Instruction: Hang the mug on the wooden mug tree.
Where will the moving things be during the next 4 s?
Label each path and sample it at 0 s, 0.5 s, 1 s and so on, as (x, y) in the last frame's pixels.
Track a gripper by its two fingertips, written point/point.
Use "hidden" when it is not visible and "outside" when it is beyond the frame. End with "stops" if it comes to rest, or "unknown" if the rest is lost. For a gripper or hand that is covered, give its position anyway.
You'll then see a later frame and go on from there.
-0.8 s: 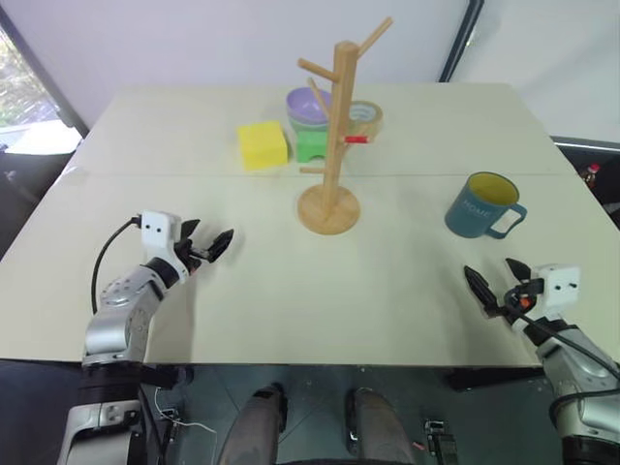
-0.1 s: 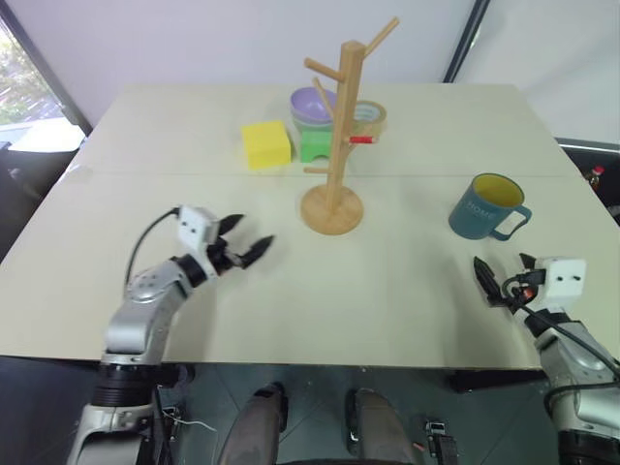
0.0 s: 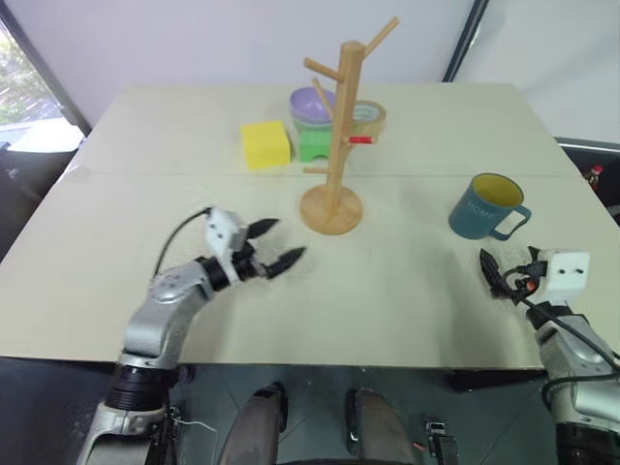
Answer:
teal mug with yellow interior: (485, 205) (485, 205) (481, 206) (474, 208) (429, 193) (373, 182) (353, 177) (343, 176) (352, 172)
left gripper: (279, 220)/(306, 248) (332, 234)/(355, 274) (352, 236)/(373, 283) (341, 232)/(363, 276) (294, 217)/(318, 255) (261, 200)/(285, 236) (261, 192)/(285, 232) (259, 186)/(284, 225) (240, 180)/(270, 214)
right gripper: (481, 249)/(529, 246) (495, 236)/(536, 237) (498, 224)/(522, 223) (497, 219)/(509, 217) (457, 190)/(462, 184) (403, 167)/(405, 159) (380, 160)/(382, 153) (370, 158)/(374, 146) (402, 151)/(424, 127)

